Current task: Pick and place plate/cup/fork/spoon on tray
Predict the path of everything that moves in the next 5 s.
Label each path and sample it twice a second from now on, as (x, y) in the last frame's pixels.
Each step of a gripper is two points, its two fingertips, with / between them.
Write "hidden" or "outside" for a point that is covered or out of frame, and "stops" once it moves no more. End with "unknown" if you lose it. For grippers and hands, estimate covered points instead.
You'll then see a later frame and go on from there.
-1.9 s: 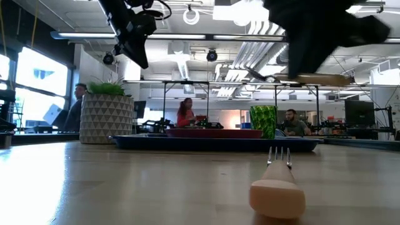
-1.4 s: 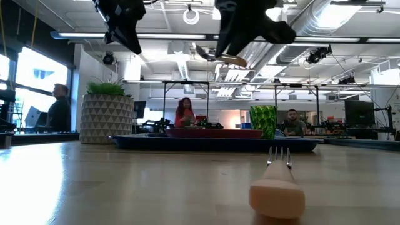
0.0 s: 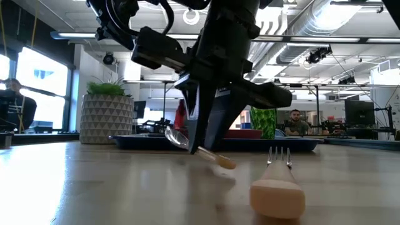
wooden-handled spoon: (199, 150) (191, 153) (199, 161) stops
robot's left gripper: (133, 50)/(134, 49) (133, 50)/(134, 49) (133, 50)/(134, 49) (133, 50)/(133, 49) (132, 51)/(133, 50) (131, 52)/(135, 47) (139, 37)/(145, 30) (169, 17)/(175, 6) (193, 21)/(200, 11) (197, 62)/(207, 53) (186, 95)/(199, 87)
robot's right gripper: (195, 153)/(199, 154) (185, 155)/(189, 156) (191, 167)/(201, 170) (179, 163)/(203, 170) (201, 115)/(223, 121) (220, 48)/(234, 54) (261, 15)/(270, 20) (286, 1)/(293, 6) (292, 1)/(298, 5) stops

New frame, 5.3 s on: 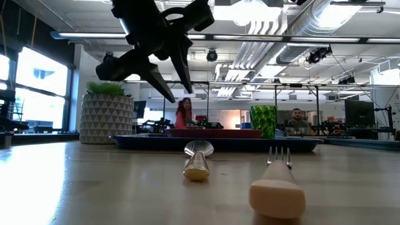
wooden-handled spoon: (198, 162) (198, 162) (198, 162) (198, 162) (198, 162) (198, 162) (198, 162) (198, 162) (197, 162) (193, 162) (189, 162)
robot's left gripper: (176, 101)/(190, 93) (221, 37)/(228, 30) outside (223, 6)/(224, 4) (218, 9)/(222, 4) (210, 38)/(223, 26) (186, 72)/(203, 64) (179, 123)/(200, 118) (180, 146)/(202, 142) (190, 144)/(210, 140) (183, 167)/(204, 165)
robot's right gripper: (292, 1)/(298, 5) (292, 1)/(297, 5) (293, 1)/(298, 5) (292, 1)/(298, 5) (292, 1)/(298, 6) (290, 3)/(298, 8) stops

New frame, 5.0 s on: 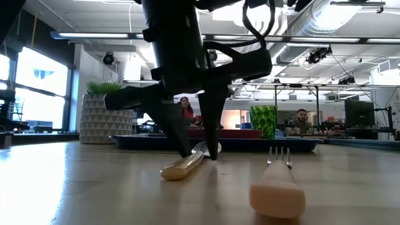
wooden-handled spoon: (189, 162) (164, 159) (164, 159) (158, 123) (153, 88) (157, 70) (142, 97) (141, 109) (141, 118) (142, 122) (142, 123)
robot's left gripper: (183, 167)/(204, 165) (167, 166)/(175, 167) (170, 163)/(175, 163) (178, 142)/(183, 141) (170, 95)/(174, 94) (165, 75)/(168, 74) (146, 100)/(149, 100) (142, 116)/(145, 116) (144, 120)/(147, 120) (142, 126)/(145, 127) (142, 127)/(145, 127)

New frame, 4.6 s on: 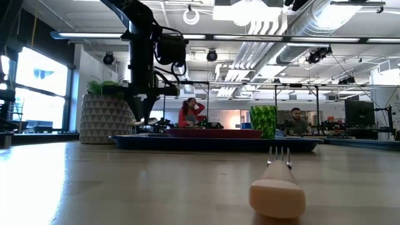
wooden-handled spoon: (142, 123) (142, 123) (142, 123) (144, 122) (150, 120) (154, 127) (156, 133) (157, 136) hidden hidden hidden
robot's left gripper: (142, 127)/(145, 127) (142, 127)/(146, 127) (142, 128)/(145, 128) (144, 127)/(147, 127) (151, 119)/(155, 119) (153, 132)/(157, 132) (152, 136)/(156, 136) (157, 142)/(160, 142) (156, 142)/(163, 142) (155, 140)/(163, 140) (156, 127)/(164, 126)

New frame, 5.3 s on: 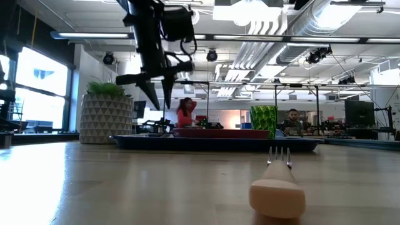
plant in patterned pot: (106, 114) (106, 114) (106, 114) (104, 114) (102, 115) (100, 115) stops
robot's left gripper: (160, 111)/(168, 109) (161, 63)/(167, 59) (135, 76)/(141, 75) (125, 95)/(128, 97) (117, 106)/(120, 108) (111, 106)/(115, 108) (108, 105)/(112, 107) (114, 85)/(117, 86) (111, 59)/(114, 56) (109, 51)/(111, 48) (108, 50)/(110, 47)
robot's right gripper: (290, 4)/(295, 10) outside/(292, 4) outside/(279, 0) (265, 1)/(275, 8) (262, 10)/(271, 16) (262, 13)/(271, 18) (262, 12)/(271, 18) outside/(262, 7) (251, 7)/(266, 15) (262, 44)/(286, 49) (239, 88)/(270, 96)

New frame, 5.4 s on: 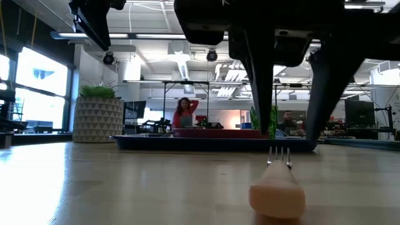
wooden-handled fork: (277, 185) (292, 187) (307, 189) (322, 191) (225, 146) (128, 102) (130, 146) (144, 156) (143, 158) (138, 159) (133, 159)
robot's right gripper: (264, 133)/(305, 140) (257, 159)/(298, 167) (259, 188)/(299, 196) (275, 185)/(281, 186) (186, 114)/(191, 116) (137, 97)/(141, 99) (130, 144)/(135, 146) (146, 153)/(150, 154) (143, 157)/(149, 159) (139, 158)/(150, 161) (128, 144)/(147, 151)

